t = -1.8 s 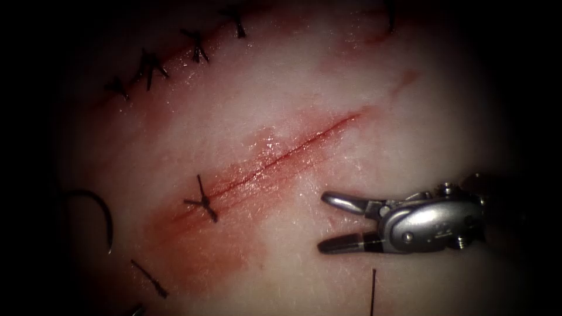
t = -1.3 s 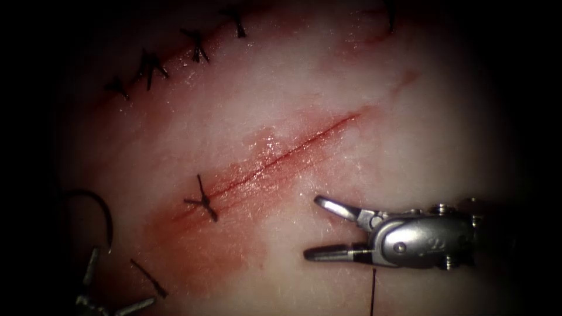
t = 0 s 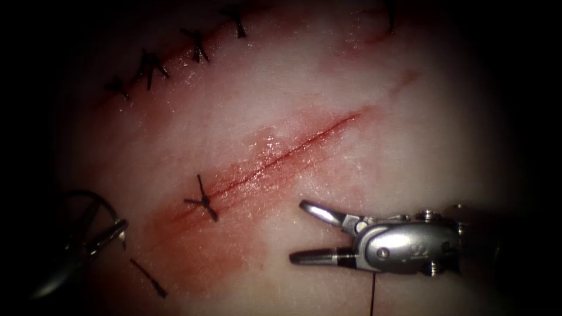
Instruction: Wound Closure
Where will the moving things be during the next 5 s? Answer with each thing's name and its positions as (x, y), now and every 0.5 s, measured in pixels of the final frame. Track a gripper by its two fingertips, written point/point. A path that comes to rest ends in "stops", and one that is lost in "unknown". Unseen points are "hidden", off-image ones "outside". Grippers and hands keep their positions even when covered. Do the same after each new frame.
curved suture needle: (102, 209) (100, 210) (118, 183) (164, 162) (207, 148) (222, 143) (222, 143) (223, 143) (246, 147) (269, 150) (292, 154)
black suture thread: (48, 189) (48, 184) (89, 133) (142, 112) (187, 104) (204, 104) (208, 105) (212, 105) (227, 104) (243, 102) (259, 101)
left gripper: (96, 204)/(126, 223) (107, 211)/(126, 228) (122, 217)/(133, 227) (166, 208)/(177, 217) (205, 196)/(217, 203) (219, 188)/(228, 193) (218, 189)/(228, 194) (218, 190)/(227, 195) (217, 202)/(241, 220) (217, 214)/(254, 246) (217, 226)/(268, 271)
right gripper: (300, 205)/(290, 258) (300, 205)/(290, 259) (305, 203)/(293, 257) (295, 184)/(283, 223) (281, 160)/(260, 198) (267, 139)/(232, 192) (254, 126)/(214, 175) (241, 112)/(197, 158) (249, 113)/(220, 150) (257, 113)/(244, 142) (265, 113)/(268, 134)

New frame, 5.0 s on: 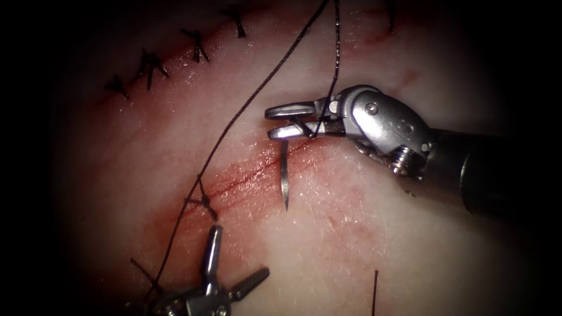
curved suture needle: (292, 154) (275, 139) (261, 119) (242, 131) (241, 134) (246, 143) (247, 163) (256, 195) (260, 209) (261, 218) (266, 217)
black suture thread: (259, 101) (234, 107) (227, 107) (215, 121) (212, 130) (215, 143) (212, 167) (216, 187) (219, 196) (218, 202) (223, 199)
left gripper: (217, 226)/(268, 271) (256, 220)/(262, 228) (264, 196)/(273, 209) (263, 197)/(273, 210) (261, 204)/(271, 219) (261, 206)/(271, 222) (256, 211)/(268, 226) (249, 214)/(260, 230) (247, 218)/(258, 233) (244, 221)/(255, 235) (243, 222)/(254, 235)
right gripper: (265, 113)/(268, 134) (244, 104)/(249, 124) (230, 89)/(234, 107) (212, 104)/(215, 120) (209, 109)/(213, 125) (214, 118)/(219, 133) (214, 134)/(219, 147) (226, 169)/(229, 179) (232, 185)/(236, 194) (236, 196)/(241, 205) (244, 195)/(247, 205)

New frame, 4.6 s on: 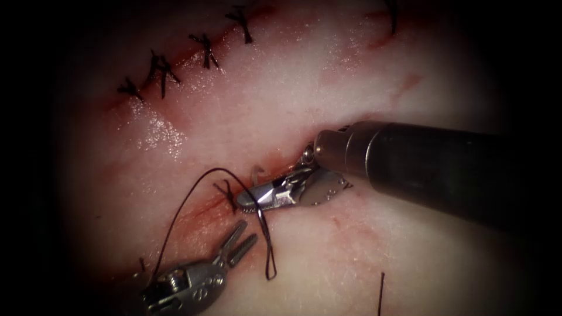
curved suture needle: (261, 219) (268, 216) (269, 220) (272, 221) (272, 222) (269, 225) (265, 225) (263, 229) (265, 230) stops
black suture thread: (218, 204) (225, 198) (224, 201) (231, 202) (235, 203) (231, 204) (230, 204) (229, 213) (234, 215) (242, 222) (250, 239)
cut black suture knot: (150, 279) (152, 281) (153, 284) (154, 286) (153, 287) (151, 290) (151, 291) hidden hidden hidden hidden
right gripper: (237, 198)/(241, 207) (246, 194)/(249, 205) (246, 197)/(248, 209) (251, 196)/(252, 210) (251, 193)/(251, 211) (248, 195)/(248, 214) (244, 194)/(245, 214) (243, 195)/(244, 215) (244, 194)/(245, 211) (248, 193)/(252, 212) (259, 186)/(269, 215)

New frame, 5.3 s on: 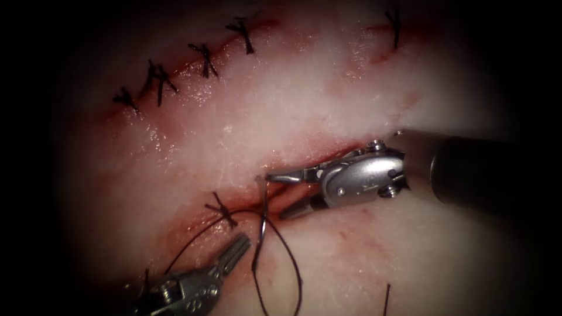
curved suture needle: (263, 225) (248, 217) (237, 210) (238, 208) (239, 206) (248, 198) (263, 182) (261, 176) (255, 173) (250, 175) (248, 184)
black suture thread: (248, 251) (221, 238) (200, 227) (201, 224) (201, 221) (211, 197) (231, 172) (231, 159) (226, 150) (221, 146) (216, 148)
cut black suture knot: (148, 292) (144, 289) (141, 286) (141, 286) (141, 286) (146, 283) (155, 278) (155, 274) (154, 269) (154, 269) (157, 276)
left gripper: (243, 234)/(249, 241) (234, 238)/(240, 245) (226, 241)/(232, 249) (225, 242)/(231, 250) (224, 243)/(230, 251) (223, 244)/(229, 251) (236, 233)/(242, 241) (240, 229)/(246, 235) (242, 226)/(248, 232) (242, 228)/(248, 233) (241, 238)/(245, 242)
right gripper: (266, 177)/(280, 216) (251, 183)/(264, 220) (236, 188)/(248, 222) (222, 188)/(238, 216) (209, 185)/(225, 211) (220, 176)/(226, 191) (236, 161)/(239, 174) (235, 154)/(237, 169) (230, 150)/(232, 166) (224, 150)/(226, 167) (219, 156)/(220, 174)

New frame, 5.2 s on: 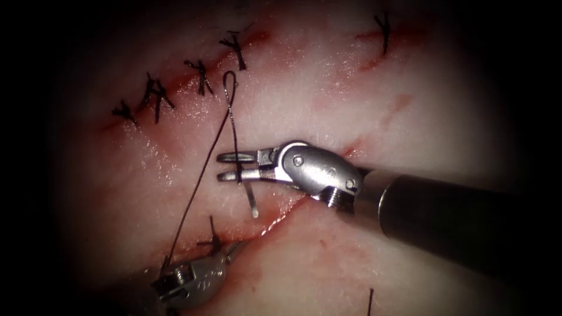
curved suture needle: (247, 188) (252, 195) (256, 200) (256, 208) (256, 215) (252, 202) (247, 188) (242, 179) (236, 185) (233, 196) (199, 221)
black suture thread: (213, 149) (221, 165) (227, 171) (234, 181) (241, 191) (232, 170) (224, 149) (216, 133) (211, 143) (200, 160) (108, 219)
cut black suture knot: (158, 278) (162, 282) (162, 284) hidden hidden hidden hidden (158, 282) (158, 289) (152, 287) (116, 252)
left gripper: (240, 241)/(244, 246) (238, 241)/(242, 246) (239, 243)/(243, 248) (239, 240)/(244, 244) (240, 236)/(245, 241) (238, 239)/(242, 245) (235, 242)/(240, 248) (233, 246)/(238, 252) (233, 255)/(237, 259) (233, 264)/(237, 268) (234, 256)/(238, 261)
right gripper: (217, 158)/(218, 177) (225, 170)/(226, 193) (233, 176)/(232, 199) (236, 183)/(235, 208) (240, 191)/(239, 216) (234, 177)/(234, 198) (228, 162)/(229, 180) (221, 152)/(222, 167) (211, 160)/(211, 173) (214, 179)/(212, 189) (216, 217)/(216, 222)

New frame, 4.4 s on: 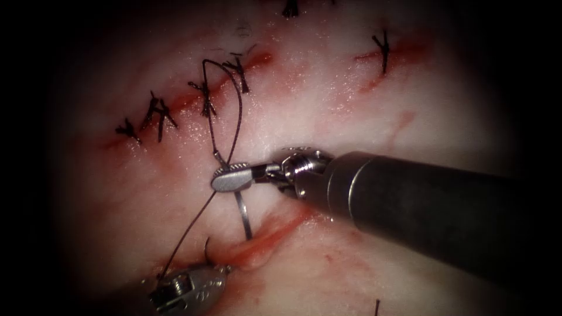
curved suture needle: (237, 193) (204, 218) (199, 220) (201, 208) (195, 203) (195, 198) (195, 194) (195, 193) (196, 191) (205, 186) (223, 178)
black suture thread: (212, 152) (120, 211) (106, 227) (103, 235) (102, 228) (101, 224) (101, 223) (100, 222) (118, 213) (151, 194) (178, 171)
cut black suture knot: (156, 291) (121, 257) (114, 246) (110, 223) (111, 220) (111, 218) (111, 217) (112, 217) (130, 221) (156, 225) (166, 224)
left gripper: (233, 265)/(237, 269) (233, 257)/(238, 262) (235, 248)/(239, 253) (238, 233)/(243, 240) (233, 241)/(239, 247) (222, 251)/(228, 257) stops
right gripper: (213, 174)/(212, 184) (216, 212)/(216, 218) (213, 211)/(214, 219) (217, 162)/(220, 188) (217, 137)/(220, 189) (193, 185)/(200, 227) (154, 190)/(161, 212) (150, 186)/(154, 201) (156, 184)/(159, 194) (172, 178)/(174, 189) (191, 162)/(194, 178)

